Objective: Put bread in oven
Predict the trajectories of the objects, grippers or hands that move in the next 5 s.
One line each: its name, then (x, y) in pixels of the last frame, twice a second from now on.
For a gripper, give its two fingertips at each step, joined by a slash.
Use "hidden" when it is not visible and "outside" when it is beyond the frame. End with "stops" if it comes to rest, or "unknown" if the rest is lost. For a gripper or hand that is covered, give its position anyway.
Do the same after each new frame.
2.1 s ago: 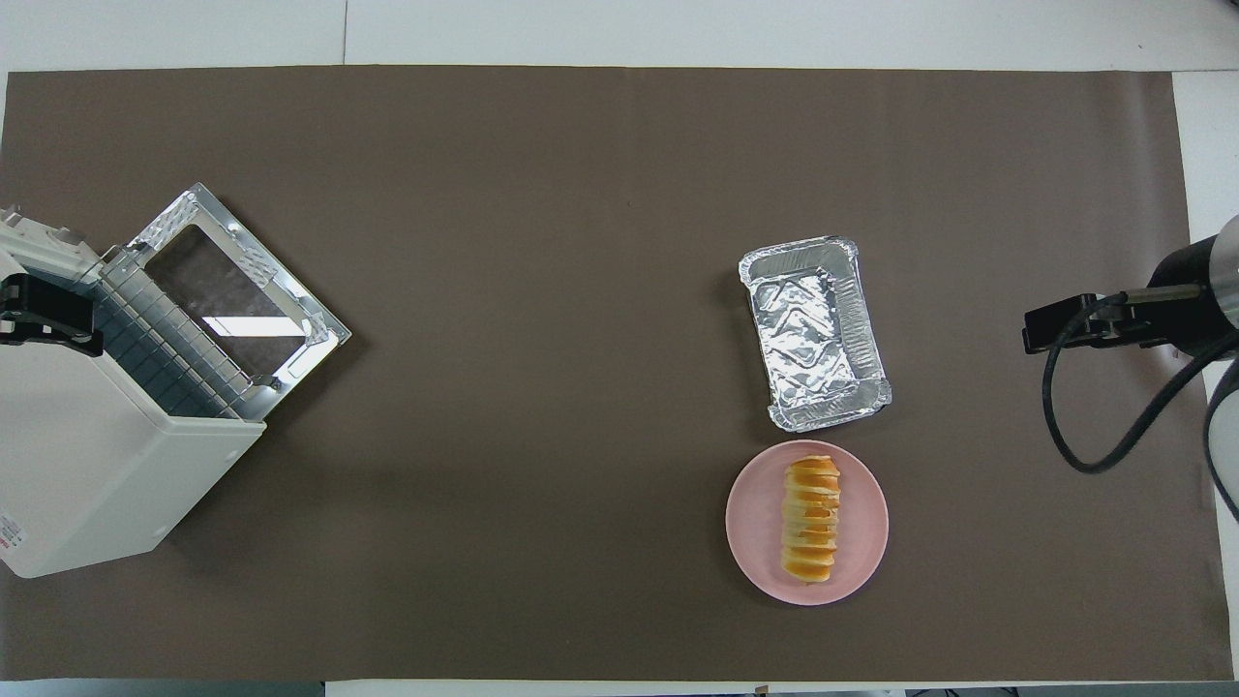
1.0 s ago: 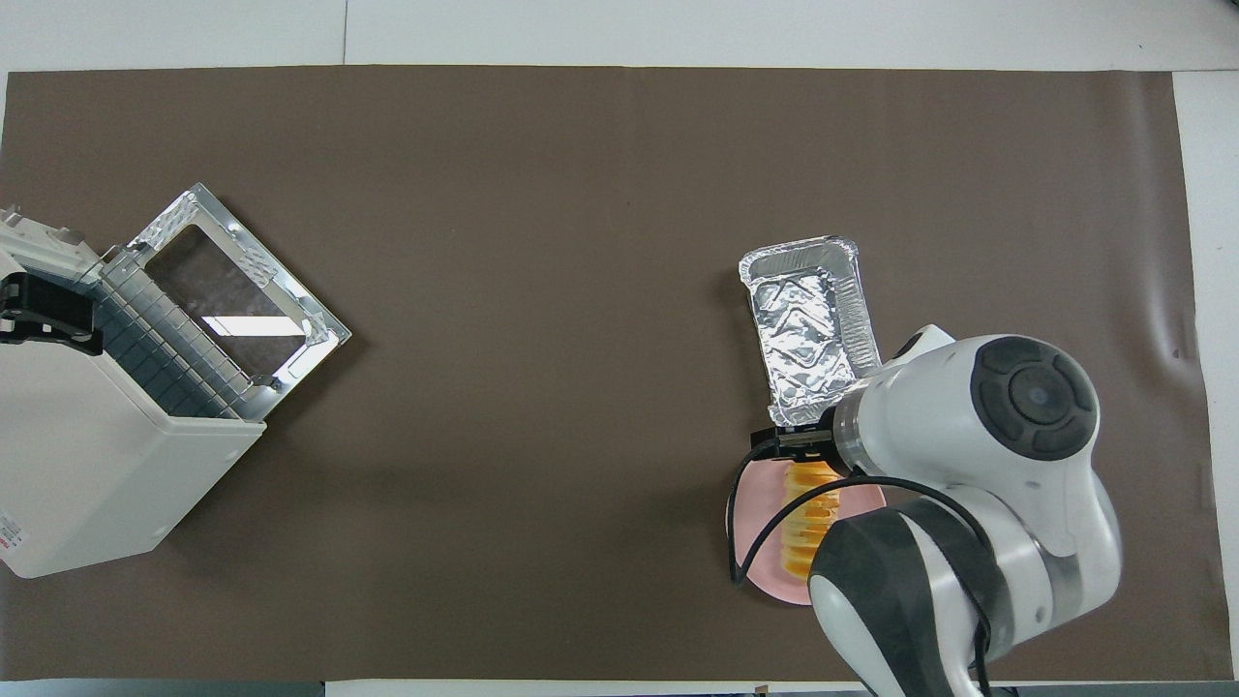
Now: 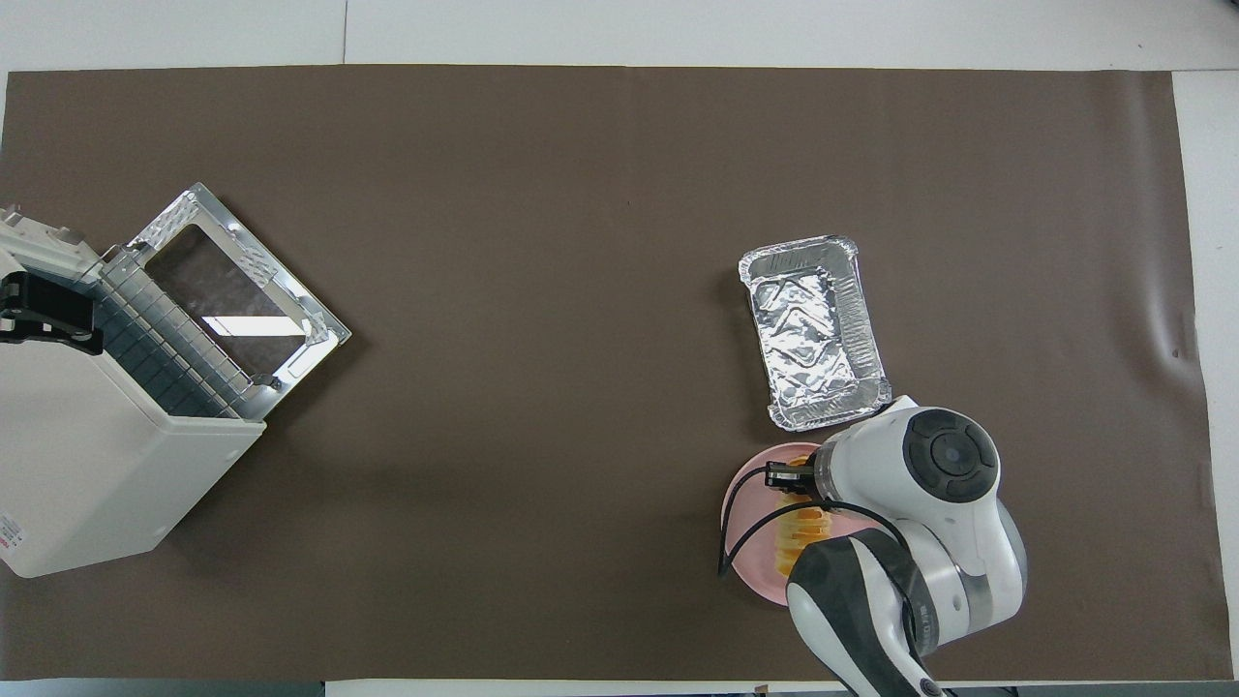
golden ridged bread loaf: (805, 519) (800, 503) (832, 363) (795, 335) (782, 333) (782, 333) (782, 333) (782, 332) (782, 329) (689, 280) (534, 261)
aluminium foil tray: (815, 333) (815, 333) (815, 333) (810, 333) (809, 333) (809, 333) (809, 333) (809, 332) (807, 329) (707, 280) (542, 263)
robot's right gripper: (815, 486)/(785, 483) (809, 459)/(801, 458) (844, 318)/(838, 318) (793, 297)/(787, 298) (785, 305)/(780, 306) (845, 289)/(796, 301) (897, 302)/(833, 315) (878, 321)/(841, 328) (854, 320)/(853, 320) (759, 277)/(757, 277) (596, 271)/(594, 271)

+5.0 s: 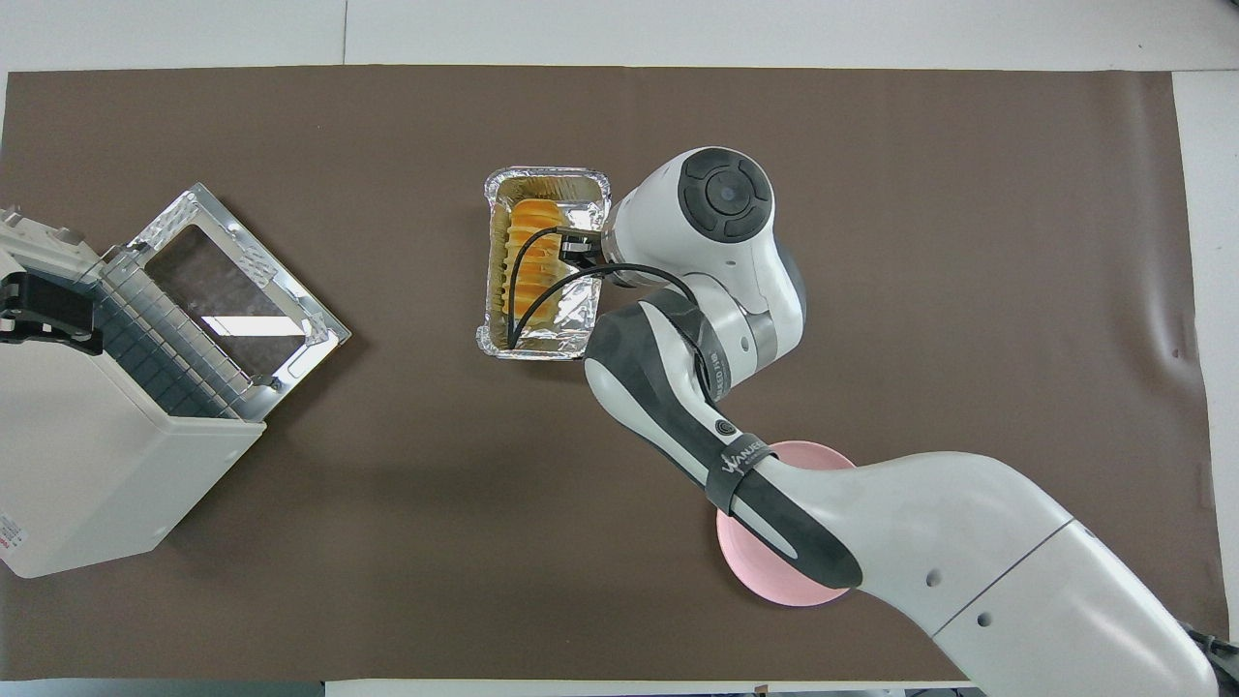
golden ridged bread loaf: (534, 261) (522, 269) (521, 269) (521, 269) (521, 269) (521, 269) (521, 269) (521, 269) (519, 271) (494, 269) (379, 256)
aluminium foil tray: (542, 263) (533, 271) (532, 271) (532, 271) (532, 271) (532, 271) (532, 271) (532, 271) (531, 276) (506, 277) (390, 259)
robot's left gripper: (88, 342)/outside (88, 342)/outside (92, 341)/outside (288, 281)/(185, 290) (513, 249)/(431, 258) (590, 295)/(517, 296) (606, 302)/(536, 302) (612, 305)/(545, 306) (596, 297)/(565, 304) (575, 287)/(574, 287) (460, 232)/(458, 232)
robot's right gripper: (596, 271)/(594, 271) (597, 279)/(574, 275) (708, 238)/(631, 225) (947, 249)/(851, 253) (1069, 318)/(966, 332) (1126, 323)/(1024, 336) (1127, 304)/(1024, 318) (1146, 294)/(1043, 305) (1153, 295)/(1050, 304) (1159, 287)/(1056, 296) (1158, 274)/(1055, 278)

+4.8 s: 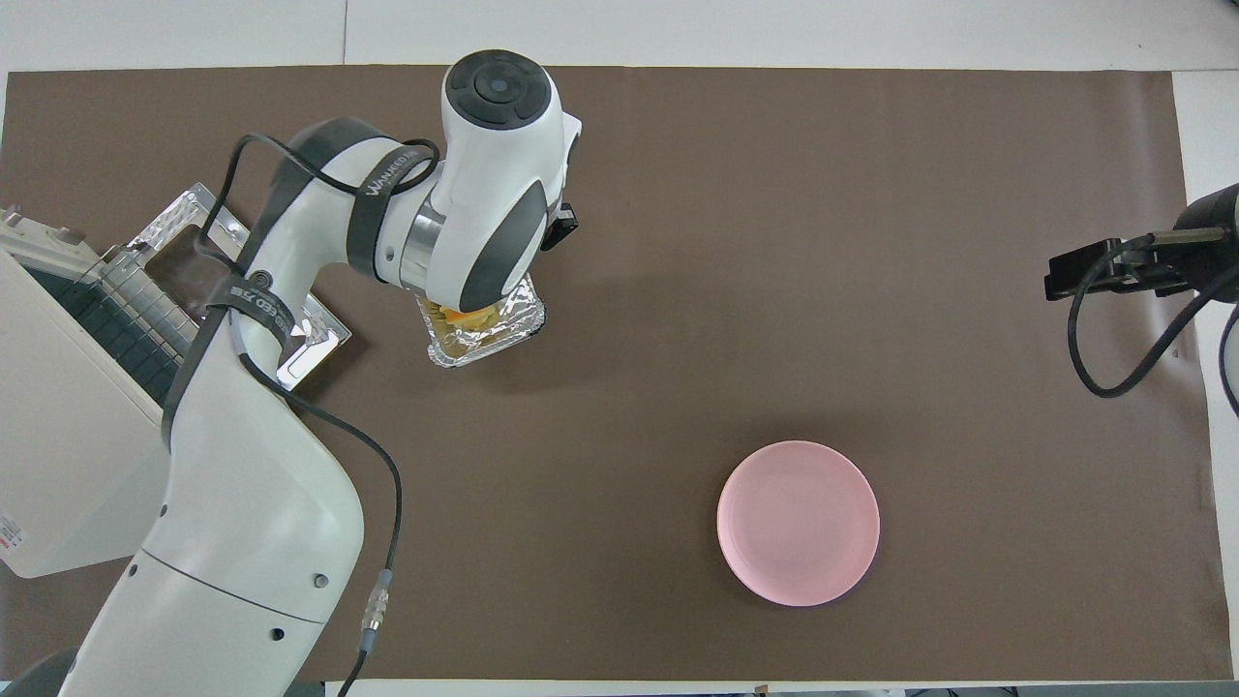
golden ridged bread loaf: (453, 261) (268, 247) (191, 276) (155, 323) (139, 330) (124, 337) (113, 342) stops
aluminium foil tray: (465, 267) (278, 247) (193, 274) (158, 321) (143, 326) (125, 328) (113, 330) stops
robot's left gripper: (526, 263)/(524, 263) (332, 204)/(331, 205) (235, 225)/(234, 226) (215, 283)/(214, 284) (201, 292)/(200, 293) (163, 301)/(162, 302) (157, 320)/(156, 321) (168, 322)/(167, 323) (179, 317)/(154, 329) (194, 279)/(112, 313) (196, 245)/(109, 275)
robot's right gripper: (1155, 284)/(1052, 288) (1159, 270)/(1055, 274) (1161, 259)/(1057, 263) (1154, 281)/(1052, 284) (1154, 283)/(1052, 286) (1163, 285)/(1059, 289) (1176, 287)/(1070, 291) stops

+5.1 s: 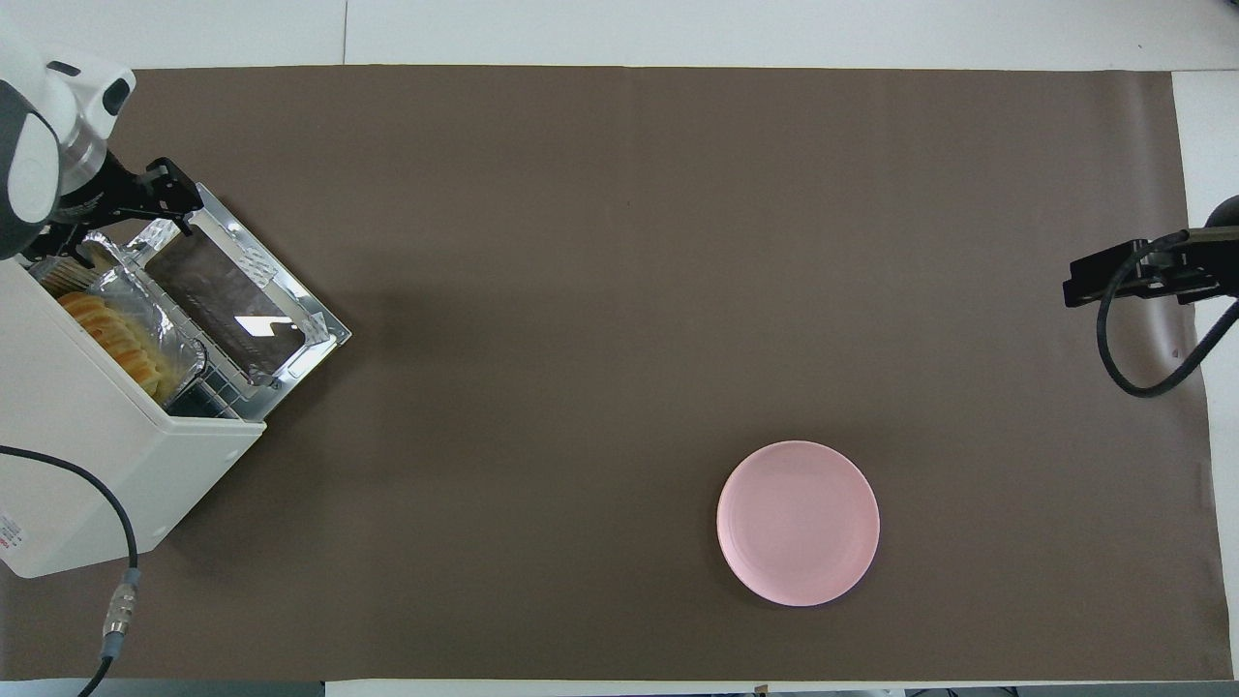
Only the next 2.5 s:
robot's left gripper: (180, 229)/(88, 259) (84, 280)/outside (62, 350)/outside (69, 369)/outside (89, 373)/outside (91, 347)/outside

